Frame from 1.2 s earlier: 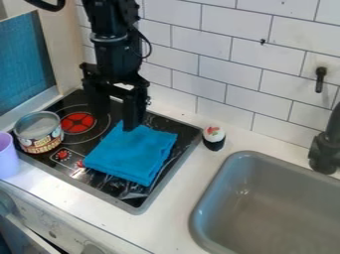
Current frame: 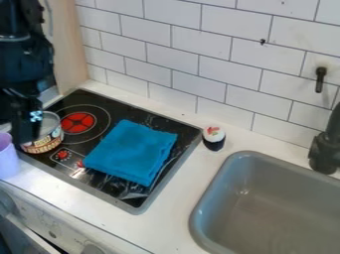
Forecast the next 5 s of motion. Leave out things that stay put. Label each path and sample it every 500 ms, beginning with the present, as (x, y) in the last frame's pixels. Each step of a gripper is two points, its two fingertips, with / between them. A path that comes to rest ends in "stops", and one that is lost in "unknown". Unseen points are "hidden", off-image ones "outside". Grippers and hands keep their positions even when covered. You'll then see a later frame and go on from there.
purple plastic cup: (2, 155) (2, 155) (2, 155) (2, 155) (1, 155) (3, 149) (49, 126) (145, 101) (181, 144) (178, 168) (179, 174)
mushroom tin can: (39, 133) (39, 133) (39, 133) (39, 133) (39, 133) (40, 132) (45, 130) (54, 126) stops
black robot gripper: (0, 125)/(24, 143) (0, 127)/(2, 142) (0, 144)/(6, 160) (0, 152)/(13, 168) (1, 161)/(10, 170) (4, 156)/(10, 162) (51, 132)/(56, 137) (149, 108)/(153, 113) (186, 151)/(190, 156) (185, 179)/(189, 185) (186, 185)/(190, 191)

